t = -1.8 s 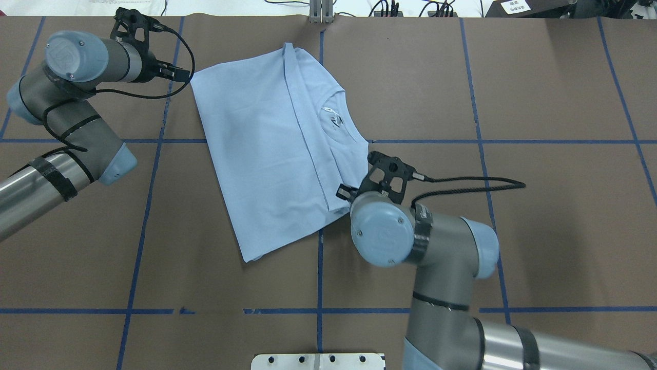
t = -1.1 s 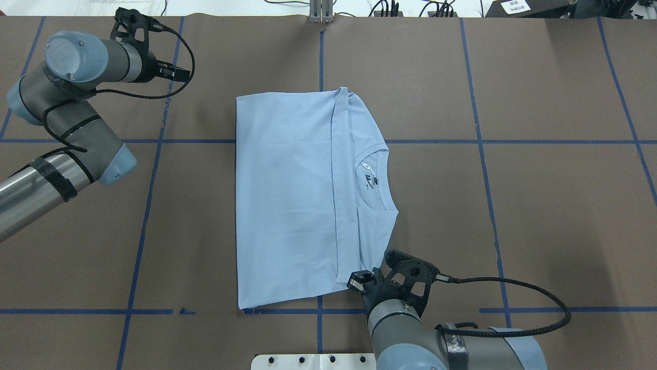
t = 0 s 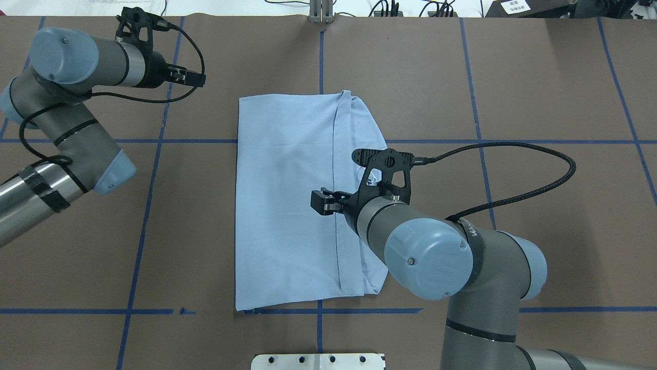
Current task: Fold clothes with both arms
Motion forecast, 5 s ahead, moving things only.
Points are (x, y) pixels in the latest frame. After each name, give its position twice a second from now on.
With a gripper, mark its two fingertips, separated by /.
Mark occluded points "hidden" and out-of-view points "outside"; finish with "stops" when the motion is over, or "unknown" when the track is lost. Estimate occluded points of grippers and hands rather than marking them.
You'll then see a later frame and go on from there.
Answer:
robot's left gripper: (171, 69)/(204, 79) (173, 77)/(206, 90) (145, 100)/(176, 118) (137, 105)/(168, 124) stops
robot's right gripper: (324, 195)/(368, 197) (336, 166)/(380, 160) (348, 193)/(389, 179) (332, 236)/(367, 217) (322, 272)/(350, 252) (332, 288)/(355, 271) (341, 294)/(361, 278) (348, 288)/(352, 284) stops

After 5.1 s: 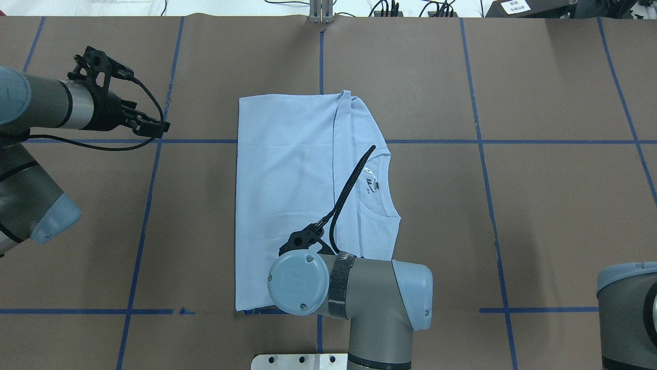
light blue T-shirt: (311, 200) (311, 200) (311, 200) (316, 209) stops
robot's right gripper: (344, 289)/(351, 283) (348, 287)/(349, 286) (362, 286)/(363, 286) (381, 305)/(383, 304) (369, 302)/(380, 300) (353, 285)/(393, 275) (360, 282)/(398, 266) (366, 279)/(403, 264) (376, 272)/(412, 257) (395, 261)/(432, 247) (391, 234)/(430, 223)

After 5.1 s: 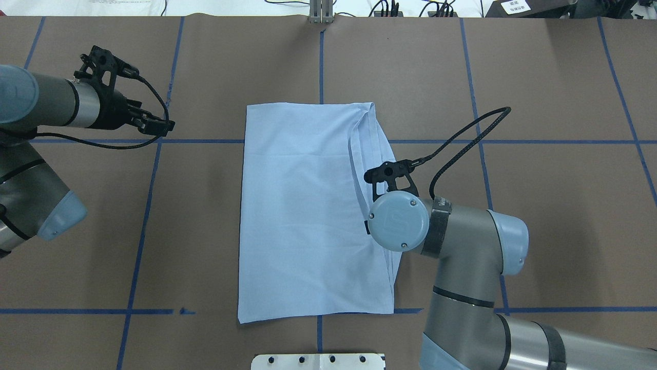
robot's left gripper: (143, 107)/(173, 125) (144, 107)/(174, 125) (143, 108)/(173, 126) (143, 109)/(173, 125) (143, 108)/(174, 125) (143, 108)/(174, 125) (143, 108)/(174, 125) (143, 108)/(174, 125) (146, 108)/(178, 122) (170, 133)/(203, 140) (210, 207)/(242, 200)
robot's right gripper: (383, 223)/(422, 213) (351, 182)/(388, 175) (351, 178)/(387, 170) (352, 178)/(387, 170) (352, 178)/(388, 170) (352, 178)/(388, 171) (360, 181)/(396, 173) (384, 179)/(419, 169) (390, 170)/(428, 160) (385, 168)/(426, 170) (402, 196)/(436, 212)

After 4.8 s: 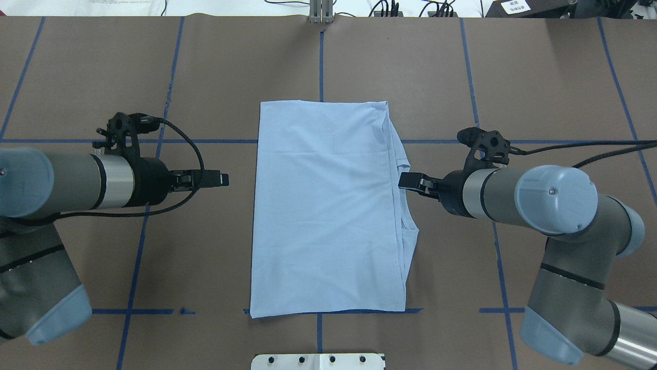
robot's left gripper: (195, 183)/(228, 180) (235, 250)/(259, 240) (243, 285)/(266, 275) (247, 301)/(270, 292) (251, 308)/(273, 299) (256, 309)/(270, 303) (268, 307)/(269, 307) stops
robot's right gripper: (400, 185)/(437, 197) (399, 215)/(431, 235) (395, 222)/(427, 243) (391, 227)/(423, 247) (389, 229)/(421, 250) (385, 231)/(417, 252) (380, 239)/(410, 260) (365, 262)/(387, 283) (369, 275)/(392, 296) (372, 283)/(396, 306) (368, 290)/(393, 312)

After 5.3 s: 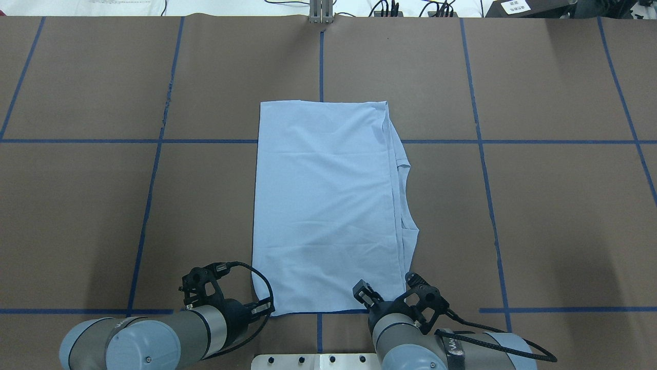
light blue T-shirt: (331, 209) (331, 209) (331, 209) (331, 210) (326, 234) (324, 225) (322, 207) (322, 201) (322, 197) stops
robot's left gripper: (269, 305)/(270, 304) (270, 305)/(271, 304) (271, 304)/(272, 304) (273, 302)/(274, 302) (262, 317)/(264, 317) (261, 282)/(262, 281) (246, 198)/(247, 198) (250, 167)/(251, 167) (252, 165)/(253, 164) (249, 165)/(258, 164) (234, 157)/(269, 158)
robot's right gripper: (365, 288)/(389, 311) (359, 282)/(382, 304) (364, 286)/(371, 295) (365, 284)/(366, 285) (371, 290)/(372, 292) (370, 277)/(372, 278) (361, 210)/(362, 211) (348, 162)/(350, 163) (347, 152)/(348, 153) (346, 151)/(353, 157) (318, 167)/(351, 180)

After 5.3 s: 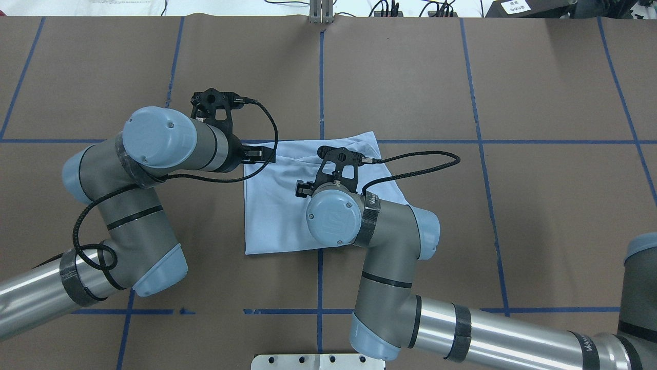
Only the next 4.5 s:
robot's left gripper: (231, 157)/(268, 158) (230, 158)/(268, 159) (230, 160)/(267, 161) (230, 165)/(266, 167) (237, 165)/(272, 167) (240, 165)/(276, 167) (217, 138)/(252, 139) (208, 125)/(244, 127) (196, 114)/(234, 119) (138, 101)/(181, 113)
robot's right gripper: (312, 184)/(349, 192) (342, 154)/(377, 160) (373, 119)/(408, 123) (370, 105)/(406, 111) (369, 105)/(405, 111) (369, 105)/(405, 111) (370, 107)/(406, 112) (370, 109)/(406, 114) (388, 105)/(425, 108) (470, 95)/(511, 91)

